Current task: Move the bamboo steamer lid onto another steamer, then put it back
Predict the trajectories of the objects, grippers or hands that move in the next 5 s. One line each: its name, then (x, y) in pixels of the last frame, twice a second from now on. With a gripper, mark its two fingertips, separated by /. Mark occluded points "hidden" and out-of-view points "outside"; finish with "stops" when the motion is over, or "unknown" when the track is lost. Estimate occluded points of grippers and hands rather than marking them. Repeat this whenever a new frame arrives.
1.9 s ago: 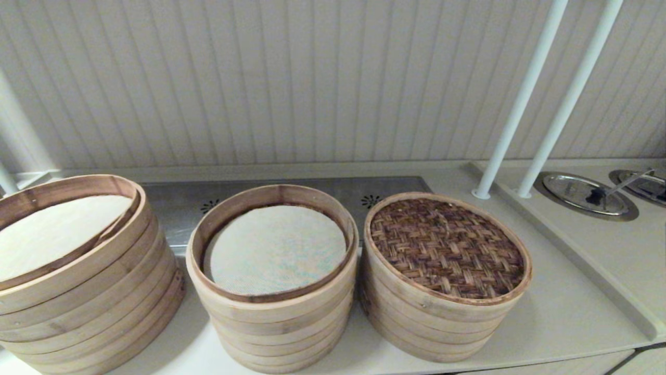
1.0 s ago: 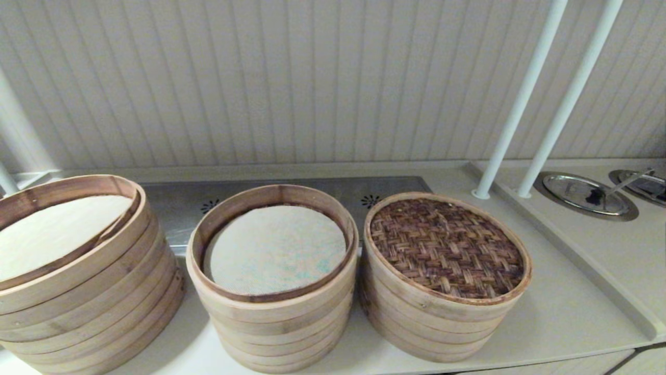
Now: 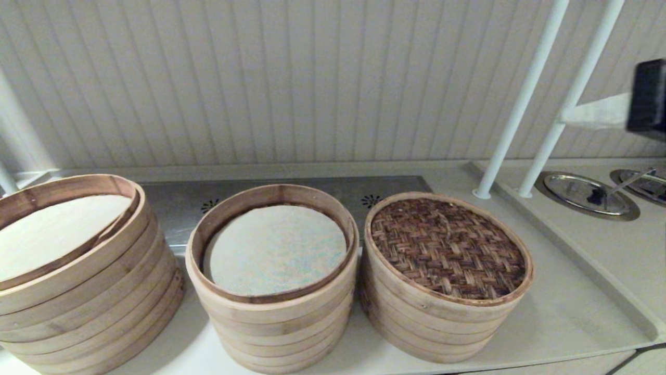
woven bamboo steamer lid: (448, 255) (448, 255) (448, 255) (448, 255) (448, 255) (448, 254) (446, 253) (451, 221) (450, 192) (405, 184) (352, 187)
robot's right gripper: (560, 127)/(563, 127) (469, 197)/(474, 196) (446, 228)/(481, 221) (427, 231)/(472, 221) (431, 231)/(462, 224) (443, 228)/(445, 227) (441, 218)/(444, 217) (446, 186)/(448, 185) (447, 155)/(449, 155) (404, 143)/(407, 143) (353, 147)/(355, 146)

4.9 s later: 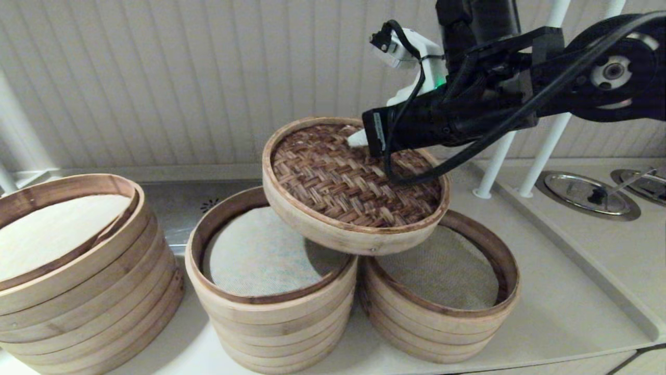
woven bamboo steamer lid: (356, 185) (327, 200) (289, 213) (275, 227) (275, 232) (275, 233) (273, 233) (266, 239) stops
robot's right gripper: (358, 145)/(360, 144) (330, 160)/(331, 159) (291, 173)/(293, 172) (277, 186)/(279, 184) (277, 191)/(279, 190) (273, 191)/(274, 189) (267, 195)/(268, 193) (262, 201)/(264, 199) (267, 188)/(268, 186) (265, 192)/(267, 190) (269, 194)/(271, 193)

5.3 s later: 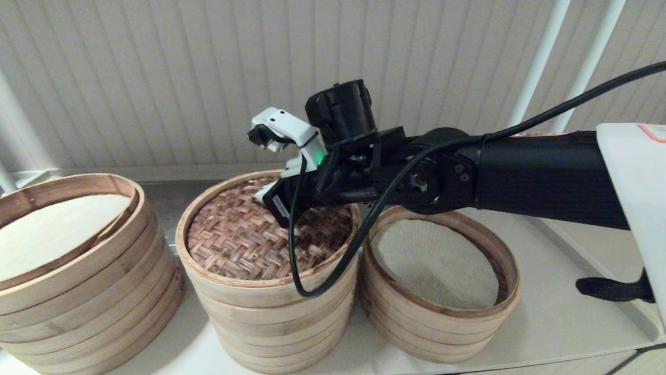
robot's right gripper: (269, 195)/(270, 194) (275, 196)/(276, 194) (263, 206)/(286, 182) (270, 170)/(309, 138) (379, 113)/(388, 108) (584, 139)/(586, 138) outside outside outside stops

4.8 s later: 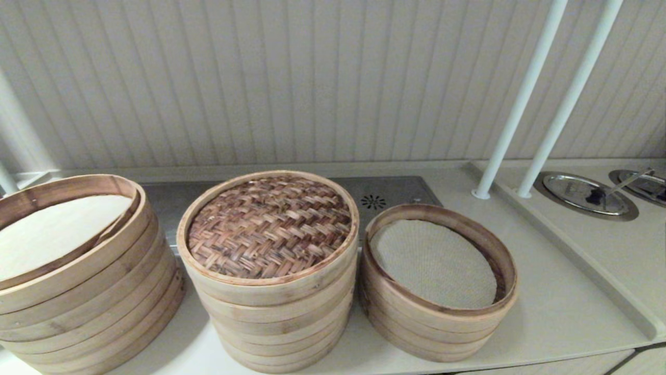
robot's right gripper: outside outside outside outside outside (630, 23)/(631, 23) (452, 47)/(454, 47) (342, 129)/(345, 128) (293, 176)/(326, 158) (276, 185)/(324, 159) (266, 195)/(318, 166)

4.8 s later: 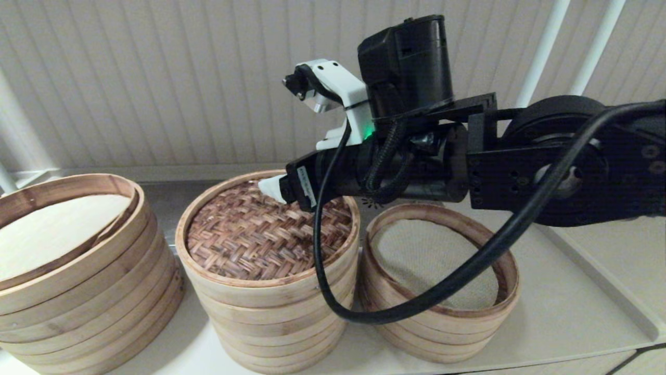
woven bamboo steamer lid: (268, 239) (268, 239) (268, 239) (268, 239) (268, 239) (269, 238) (270, 237) (272, 233) (298, 218) (337, 202) (424, 191)
robot's right gripper: (270, 189)/(321, 162) (261, 207)/(313, 177) (259, 214)/(310, 184) (254, 212)/(305, 182) (261, 214)/(300, 191) (279, 205)/(282, 204) (280, 202)/(282, 201) (282, 193)/(284, 192) (285, 184)/(287, 182) (332, 161)/(335, 160) (417, 149)/(419, 148)

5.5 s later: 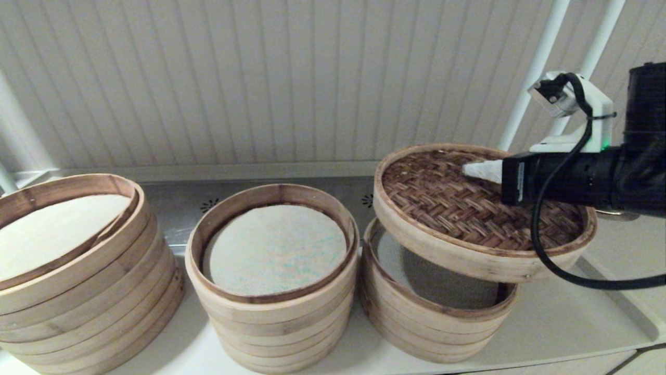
woven bamboo steamer lid: (485, 213) (479, 225) (473, 238) (464, 243) (454, 244) (451, 248) stops
robot's right gripper: (469, 172)/(471, 171) (475, 205)/(477, 204) (465, 205)/(467, 204) (456, 213)/(458, 212) (446, 208)/(448, 207) (446, 220)/(448, 219) (452, 218)/(454, 217) (452, 222)/(454, 221) (448, 223)/(450, 223) stops

